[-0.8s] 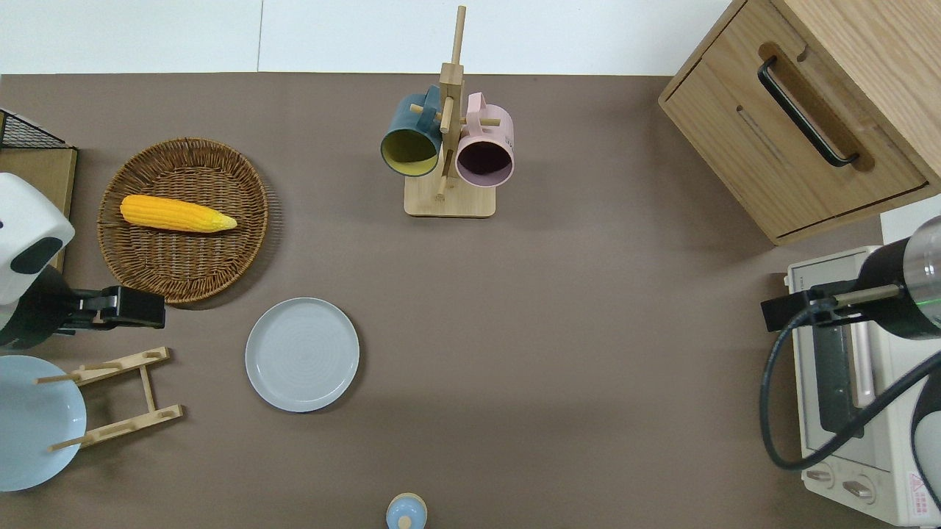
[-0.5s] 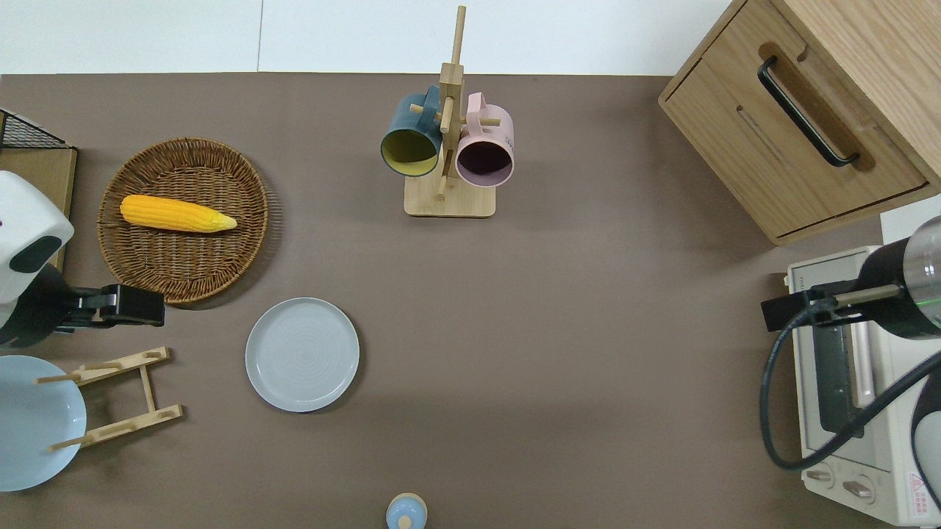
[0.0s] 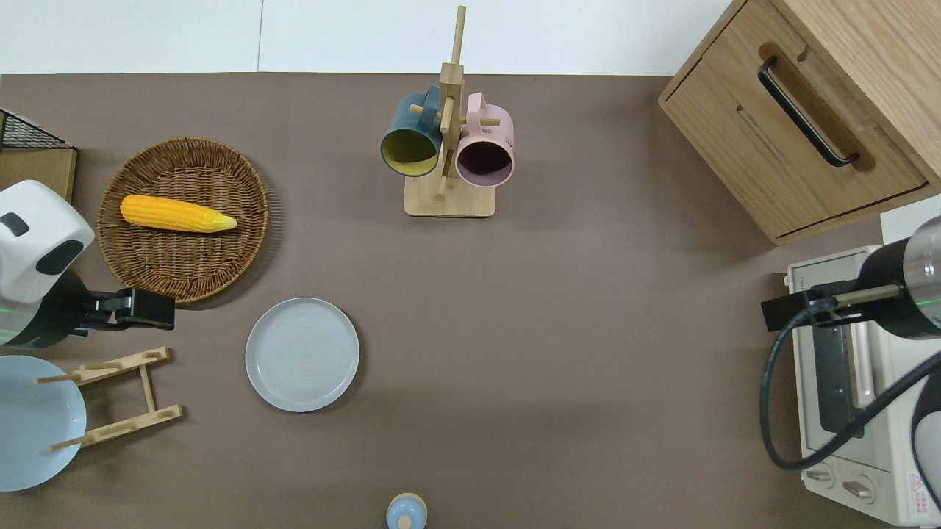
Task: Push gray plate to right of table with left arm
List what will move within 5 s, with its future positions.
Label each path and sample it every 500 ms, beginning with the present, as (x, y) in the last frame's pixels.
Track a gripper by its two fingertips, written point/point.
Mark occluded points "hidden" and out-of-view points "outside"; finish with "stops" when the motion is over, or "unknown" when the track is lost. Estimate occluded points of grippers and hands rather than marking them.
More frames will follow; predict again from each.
gray plate: (301, 354) (301, 354) (301, 354) (301, 354) (301, 354) (301, 354) (310, 351) (321, 348) (363, 349) (421, 348) (471, 348)
robot's left gripper: (169, 322)/(89, 329) (176, 321)/(98, 330) (191, 321)/(119, 331) (221, 327)/(158, 338) (243, 341)/(187, 353) (262, 351)/(214, 363) (255, 358)/(239, 361) (260, 358)/(258, 358) (309, 361)/(307, 361) (373, 361)/(372, 361) (422, 367)/(420, 367)

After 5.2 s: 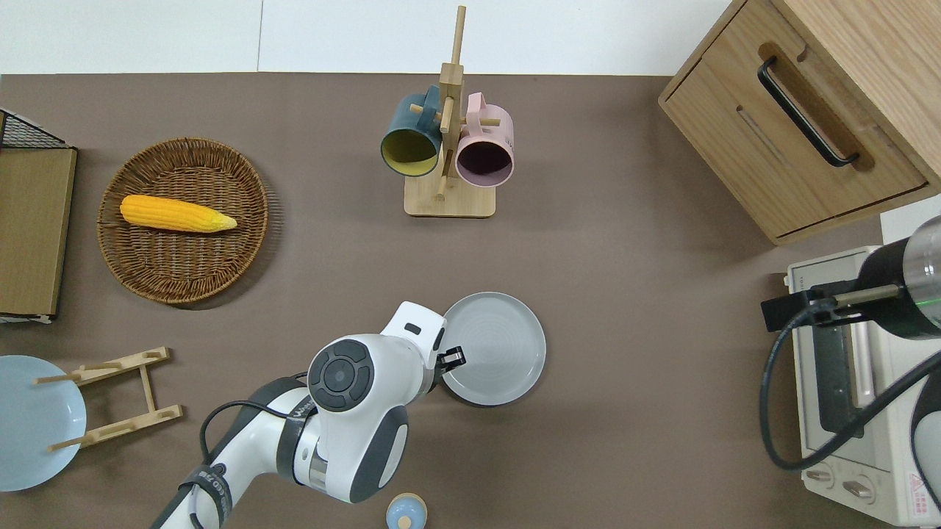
gray plate: (490, 348) (529, 351) (547, 351) stops
robot's left gripper: (441, 367)/(440, 368) (479, 372)/(477, 373) (500, 373)/(498, 374) (518, 365)/(482, 379) (484, 355)/(433, 366) (378, 320)/(318, 328) (295, 294)/(229, 304) (273, 287)/(201, 294) (249, 291)/(171, 299) (209, 287)/(129, 300) (200, 287)/(119, 301)

